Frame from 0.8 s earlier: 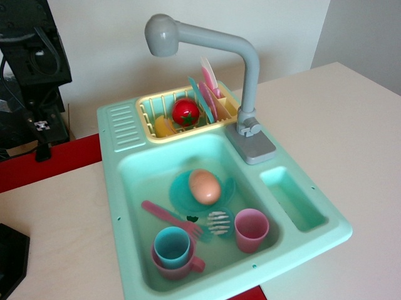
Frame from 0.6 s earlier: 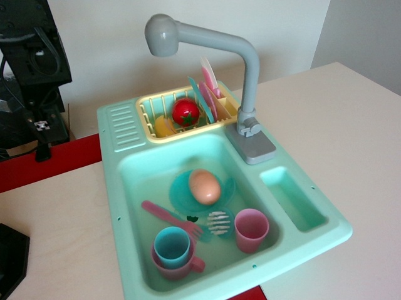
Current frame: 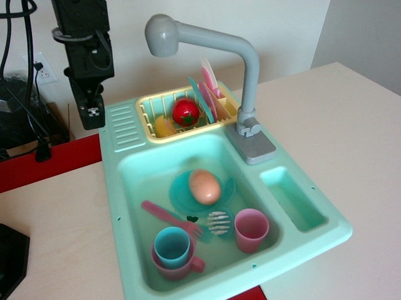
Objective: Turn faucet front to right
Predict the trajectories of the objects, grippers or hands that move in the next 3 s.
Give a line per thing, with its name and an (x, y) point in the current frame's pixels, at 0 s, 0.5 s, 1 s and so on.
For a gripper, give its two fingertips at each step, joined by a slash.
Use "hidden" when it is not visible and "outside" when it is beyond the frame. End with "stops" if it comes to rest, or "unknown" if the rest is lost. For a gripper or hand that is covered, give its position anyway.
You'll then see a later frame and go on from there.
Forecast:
gray toy faucet: (213, 58) (215, 59) (222, 69) (229, 75) (230, 71) stops
black robot gripper: (95, 128)/(88, 112) (129, 127)/(119, 109) (145, 148)/(137, 126) (153, 173)/(149, 148) (129, 187)/(129, 163) (98, 159)/(97, 139) (73, 139)/(71, 122)

